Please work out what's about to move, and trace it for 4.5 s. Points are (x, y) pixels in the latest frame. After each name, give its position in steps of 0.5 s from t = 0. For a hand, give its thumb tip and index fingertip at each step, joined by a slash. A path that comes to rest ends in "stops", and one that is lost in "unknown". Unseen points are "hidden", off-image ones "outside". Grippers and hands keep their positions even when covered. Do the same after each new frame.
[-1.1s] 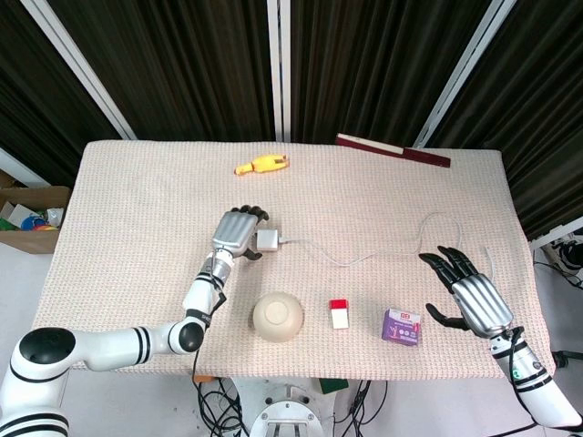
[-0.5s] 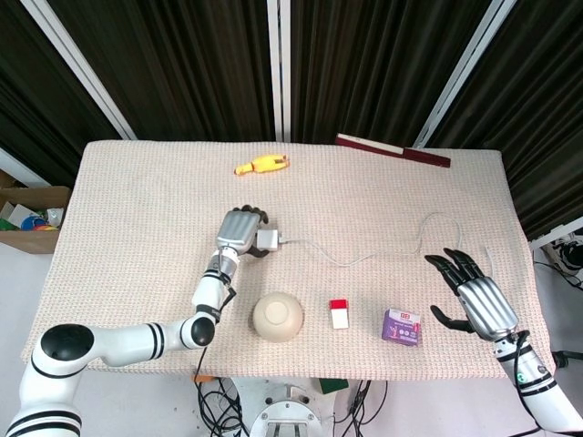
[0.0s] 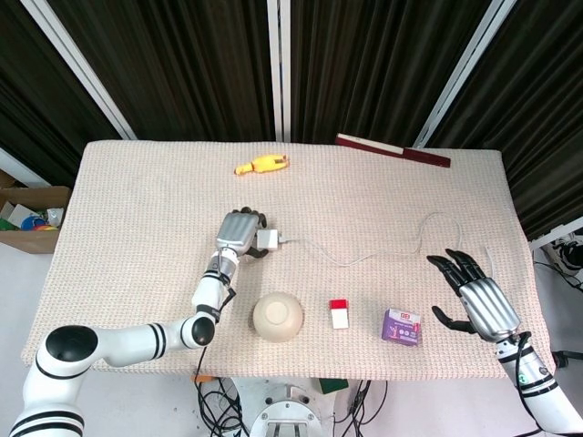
white charger block: (267, 239) (273, 239) (284, 245) (289, 240) (293, 241) (296, 241) (289, 238) (267, 231) (245, 232) (240, 221)
white USB cable: (409, 253) (411, 253) (414, 255) (419, 256) (421, 256) stops
left robot hand: (267, 252)/(265, 226) (274, 251)/(269, 228) (282, 259)/(280, 232) (288, 255)/(285, 228) (291, 255)/(289, 228) (295, 255)/(292, 227) (288, 252)/(285, 225) (266, 244)/(262, 219) (237, 243)/(239, 218) (214, 234)/(220, 203)
right robot hand: (434, 308)/(427, 257) (431, 305)/(424, 254) (394, 276)/(386, 232) (329, 255)/(325, 234) (316, 247)/(314, 232) (312, 248)/(311, 237) (315, 247)/(315, 236) (330, 243)/(331, 233) (334, 239)/(335, 223) (335, 231)/(337, 188)

